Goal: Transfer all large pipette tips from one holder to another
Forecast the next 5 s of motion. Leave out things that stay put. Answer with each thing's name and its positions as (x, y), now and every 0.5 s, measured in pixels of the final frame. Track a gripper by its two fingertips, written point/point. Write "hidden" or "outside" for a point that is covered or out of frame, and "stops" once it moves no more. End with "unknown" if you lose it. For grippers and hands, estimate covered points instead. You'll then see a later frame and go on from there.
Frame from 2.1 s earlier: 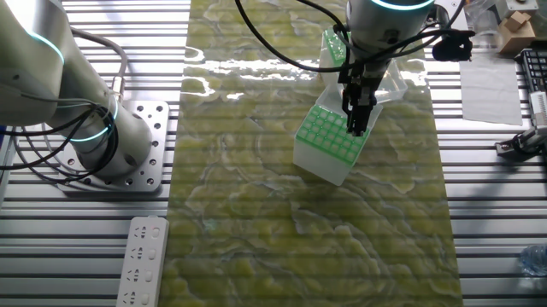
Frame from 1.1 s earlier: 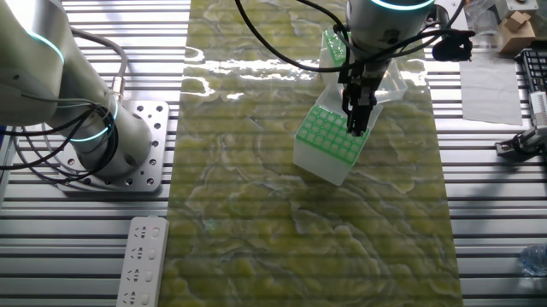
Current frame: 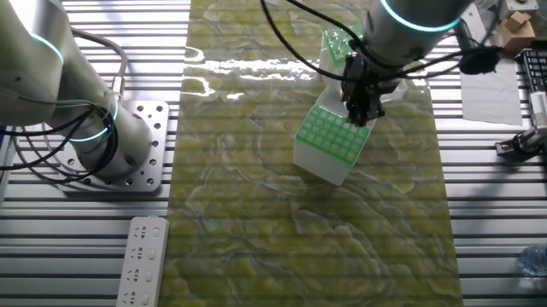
gripper: (345, 98)/(351, 124) (347, 108)/(349, 113) (371, 88)/(371, 88) (393, 67)/(393, 67) (392, 67)/(392, 67) (392, 67)/(392, 67) (393, 67)/(393, 67) (391, 55)/(391, 55) (394, 39)/(395, 47) (391, 36)/(391, 43) (391, 36)/(392, 43)

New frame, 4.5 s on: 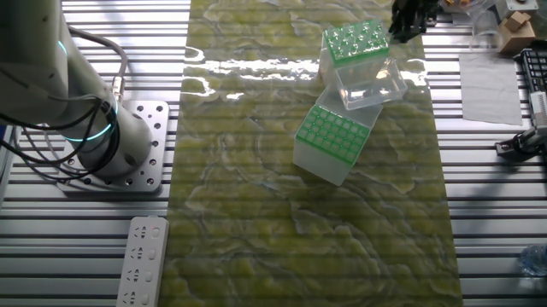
large clear pipette tip: (373, 49) (373, 49) (373, 49) (373, 49) (373, 49) (373, 49) (375, 46) (380, 35) (384, 26) (390, 18) (394, 11)
gripper: (391, 36)/(391, 43) (391, 36)/(392, 43) (391, 36)/(392, 43) (389, 30)/(390, 38) (387, 30)/(387, 38) (381, 33)/(381, 40) (382, 32)/(382, 35) (386, 21)/(387, 25) (390, 12)/(391, 15) (398, 0)/(398, 4) outside

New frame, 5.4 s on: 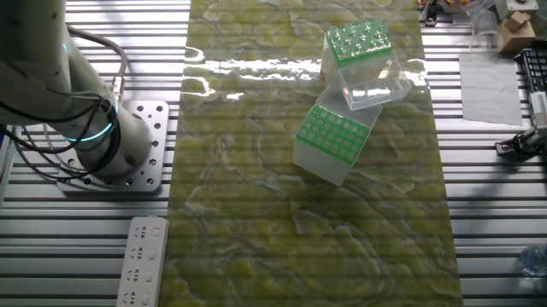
large clear pipette tip: (397, 8) (398, 30) (383, 67) (380, 69) (376, 72) (379, 71) (370, 76) (344, 87) (326, 99) (319, 104) (315, 107)
gripper: outside (407, 14)/(409, 18) (388, 54)/(391, 58) (383, 57)/(386, 61) (385, 56)/(387, 60) (388, 55)/(390, 59) (377, 60)/(379, 65) (347, 72)/(349, 76) (333, 83)/(335, 88) (325, 86)/(328, 91) (320, 90)/(322, 95)

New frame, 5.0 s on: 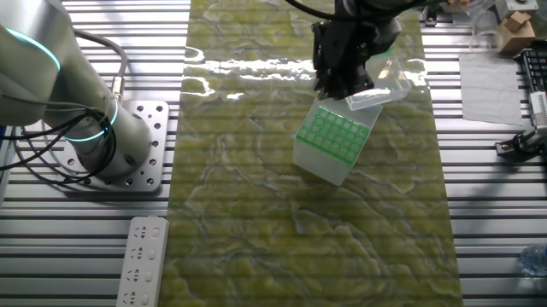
large clear pipette tip: (315, 107) (312, 109) (312, 113) (311, 121) stops
gripper: (320, 90)/(322, 95) (318, 92)/(320, 97) (316, 95)/(319, 100) (318, 84)/(329, 104) (347, 48)/(363, 81) (374, 20)/(386, 45) (385, 11)/(398, 34) (385, 16)/(396, 32) (380, 9)/(398, 30) (378, 3)/(392, 24) (376, 9)/(388, 29)

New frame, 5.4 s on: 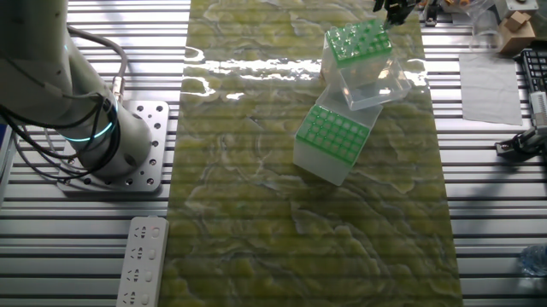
large clear pipette tip: (372, 38) (372, 38) (372, 38) (373, 36) (375, 28) (382, 13) (389, 5) (392, 2) (393, 1) (400, 12) (382, 44)
gripper: (375, 13)/(386, 31) (375, 17)/(384, 30) (374, 20)/(381, 29) (377, 21)/(379, 25) (380, 12)/(382, 15) outside/(391, 3) outside outside outside outside (387, 33)/(390, 37)

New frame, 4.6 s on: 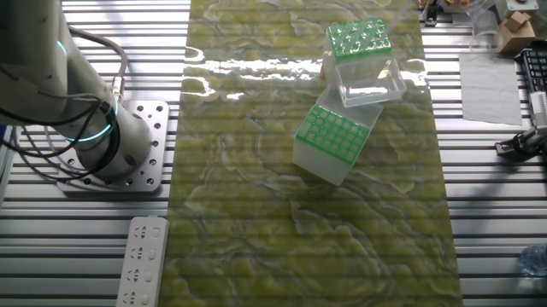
large clear pipette tip: (401, 14) (377, 51) (357, 74) (354, 77) (352, 79) (349, 82) (339, 88) (328, 94) (320, 100) (320, 104) (317, 108)
gripper: (408, 1)/(411, 5) (382, 41)/(385, 45) (364, 60)/(368, 65) (370, 57)/(373, 61) (369, 57)/(371, 62) (356, 66)/(358, 71) (335, 75)/(338, 80) (332, 78)/(334, 83) (327, 83)/(329, 88) (325, 90)/(327, 94) (323, 93)/(325, 98)

